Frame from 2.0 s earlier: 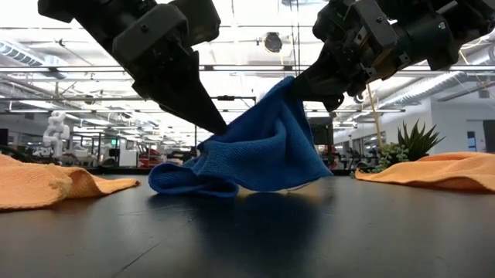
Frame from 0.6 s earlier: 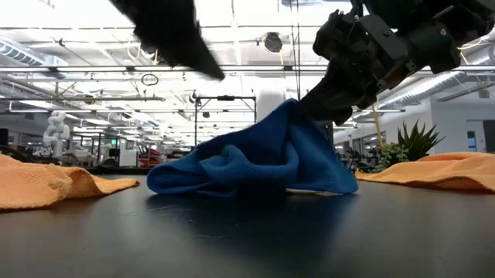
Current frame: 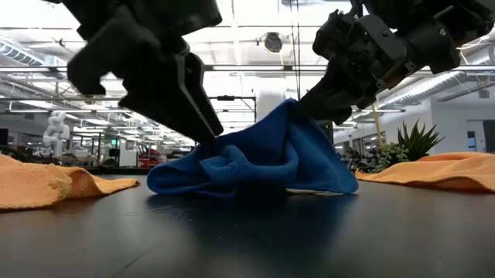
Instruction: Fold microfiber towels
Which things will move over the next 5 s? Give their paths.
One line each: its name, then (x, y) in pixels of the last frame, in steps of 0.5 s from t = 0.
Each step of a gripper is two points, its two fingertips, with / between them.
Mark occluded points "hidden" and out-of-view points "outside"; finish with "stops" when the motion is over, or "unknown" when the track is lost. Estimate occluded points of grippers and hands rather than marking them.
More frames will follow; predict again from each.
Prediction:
blue microfiber towel: (260, 158) (260, 158) (258, 158) (254, 145) (263, 138) (273, 130) (270, 122) (345, 95) (322, 121) (271, 161) (274, 150)
left gripper: (212, 145)/(223, 131) (210, 152)/(221, 137) (212, 120)/(219, 115) (234, 76)/(239, 72) (241, 49)/(246, 45) (249, 22)/(253, 18) (226, 11)/(231, 6) outside outside (174, 106)/(180, 103) (178, 99)/(183, 96)
right gripper: (292, 107)/(295, 114) (292, 107)/(295, 114) (309, 121)/(313, 127) (340, 162)/(345, 168) (341, 161)/(346, 167) (342, 159)/(346, 165) (348, 78)/(354, 84) outside outside (370, 96)/(376, 100) (371, 88)/(377, 92)

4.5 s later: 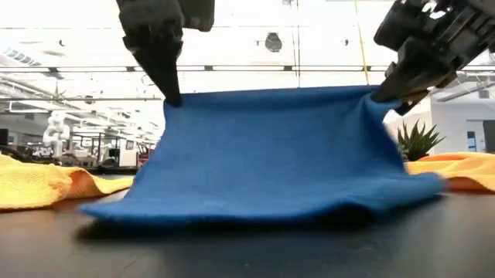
blue microfiber towel: (271, 161) (274, 150) (277, 140) (295, 119) (314, 102) (298, 128) (285, 149) (289, 150) (292, 152) (285, 155) (289, 155)
left gripper: (174, 106)/(180, 103) (178, 99)/(183, 96) (181, 92)/(187, 89) outside outside outside (185, 111)/(190, 108) (187, 117)/(193, 113) (189, 122)/(196, 118) (192, 126)/(197, 123) (192, 121)/(198, 118)
right gripper: (370, 96)/(376, 100) (371, 88)/(377, 92) (372, 80)/(378, 84) outside outside outside (367, 114)/(374, 118) (375, 118)/(381, 122) (382, 123)/(388, 127) (359, 123)/(364, 127) (368, 126)/(373, 130)

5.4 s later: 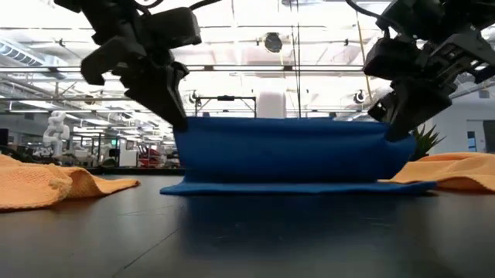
blue microfiber towel: (294, 157) (302, 167) (309, 184) (309, 184) (310, 184) (310, 184) (309, 184) (309, 184) (315, 179) (333, 168) (326, 151)
left gripper: (182, 132)/(187, 128) (177, 147)/(184, 142) (179, 141)/(189, 136) (231, 105)/(237, 98) (267, 84)/(273, 70) (286, 119)/(295, 104) (292, 115)/(301, 99) (292, 116)/(300, 100) (294, 113)/(302, 98) (297, 107)/(306, 92) (315, 83)/(323, 64)
right gripper: (385, 137)/(391, 141) (403, 149)/(409, 153) (400, 155)/(407, 160) (371, 156)/(378, 160) (372, 161)/(379, 164) (378, 175)/(385, 178) (359, 169)/(367, 173) (364, 170)/(371, 175) (360, 159)/(367, 163) (345, 127)/(352, 132) (326, 82)/(333, 87)

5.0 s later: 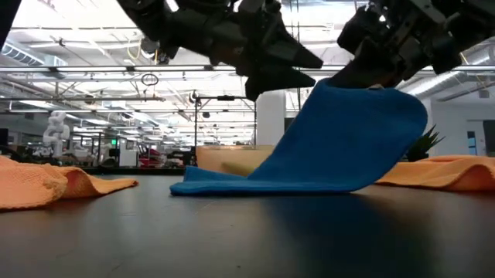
blue microfiber towel: (326, 151) (313, 141) (295, 142) (291, 144) (288, 145) (286, 145) (284, 145) (279, 144) (269, 115) (269, 111) (270, 108)
left gripper: (315, 83)/(323, 64) (313, 74)/(324, 56) (309, 66)/(323, 46) (316, 66)/(323, 58) (316, 69)/(322, 64) (317, 71)/(321, 67) (312, 70)/(317, 67) (299, 69)/(303, 66) (295, 26)/(300, 22) (282, 9)/(286, 5) (281, 10)/(285, 5)
right gripper: (326, 82)/(333, 87) (316, 67)/(323, 73) (314, 56)/(321, 63) (317, 56)/(323, 63) (325, 49)/(332, 66) (330, 46)/(338, 68) (332, 53)/(335, 74) (338, 69)/(327, 88) (335, 59)/(329, 83) (324, 62)/(317, 85) (321, 55)/(319, 77)

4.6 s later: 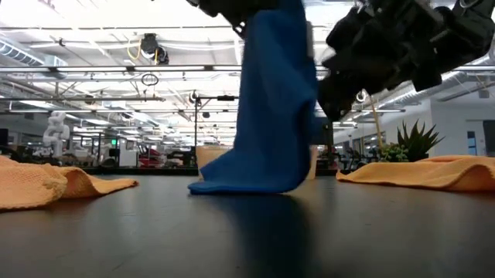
blue microfiber towel: (269, 112) (270, 107) (271, 101) (270, 101) (266, 108) (265, 112) (251, 97) (275, 83) (270, 113) (268, 132) (269, 136)
left gripper: (278, 8)/(283, 3) (281, 10)/(286, 6) (284, 13)/(289, 8) (282, 19)/(286, 14) (271, 28)/(275, 24) (266, 34)/(270, 29) (263, 5)/(268, 2) outside outside (247, 47)/(252, 43) (246, 71)/(251, 67)
right gripper: (322, 63)/(314, 86) (321, 53)/(320, 75) (319, 42)/(325, 63) (317, 39)/(326, 57) (312, 49)/(318, 59) (312, 53)/(317, 59) (317, 22)/(323, 29) (369, 0)/(374, 6) (350, 28)/(354, 35) (331, 47)/(336, 53) (318, 58)/(323, 63)

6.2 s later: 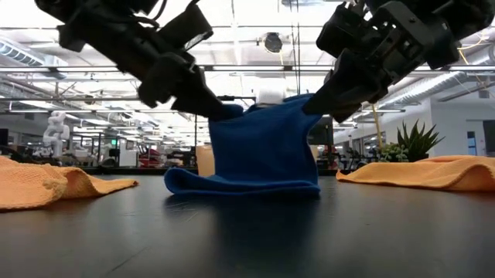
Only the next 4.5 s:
blue microfiber towel: (258, 156) (255, 161) (251, 168) (236, 183) (236, 183) (236, 183) (236, 183) (244, 172) (260, 144) (251, 133)
left gripper: (227, 118)/(233, 114) (220, 127)/(225, 121) (213, 127)/(219, 121) (212, 93)/(217, 86) (222, 126)/(226, 114) (223, 157)/(230, 145) (217, 174)/(226, 170) (218, 162)/(224, 160) (223, 120)/(228, 117) (227, 103)/(232, 99)
right gripper: (302, 108)/(306, 114) (303, 116)/(307, 123) (301, 123)/(304, 133) (292, 127)/(287, 140) (296, 140)/(292, 155) (294, 154)/(299, 170) (289, 168)/(301, 179) (287, 151)/(294, 155) (280, 97)/(285, 101) (277, 100)/(282, 104)

